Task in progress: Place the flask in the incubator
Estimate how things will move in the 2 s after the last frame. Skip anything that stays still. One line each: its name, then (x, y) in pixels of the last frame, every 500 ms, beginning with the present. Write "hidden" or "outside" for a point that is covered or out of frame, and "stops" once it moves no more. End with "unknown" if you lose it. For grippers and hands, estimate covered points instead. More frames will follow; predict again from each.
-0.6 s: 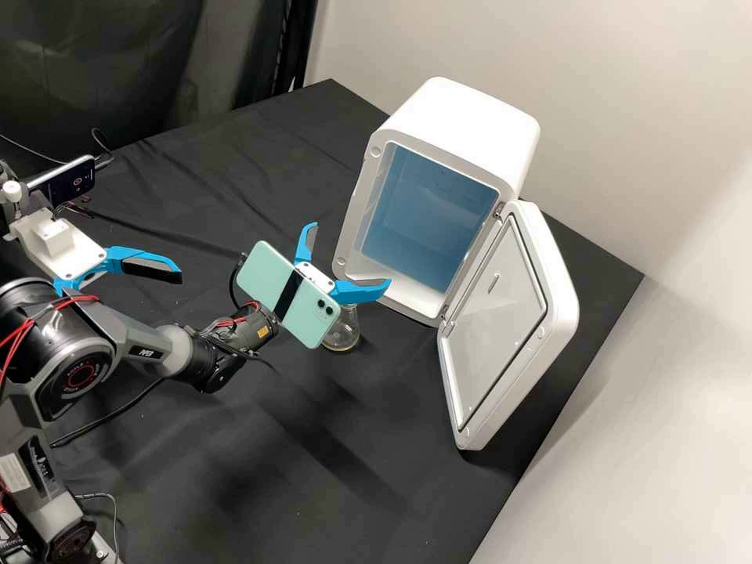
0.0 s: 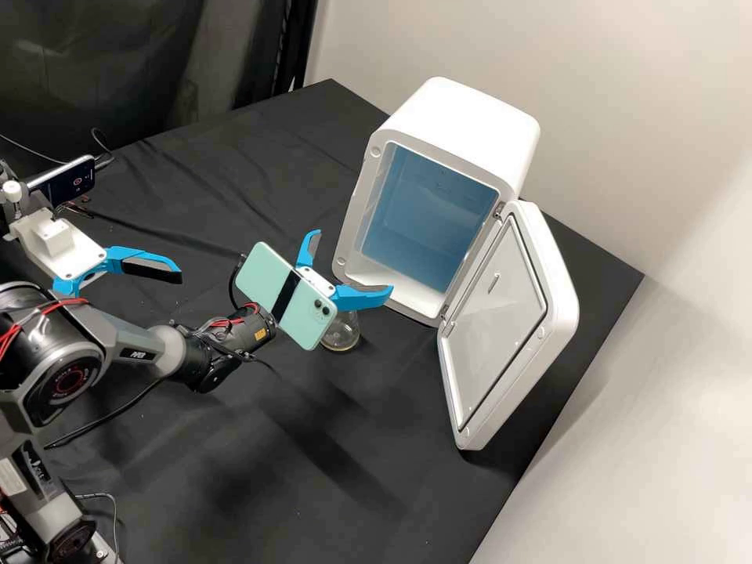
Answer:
robot's right gripper: (354, 287) (344, 291) (333, 314) (328, 325) (330, 335)

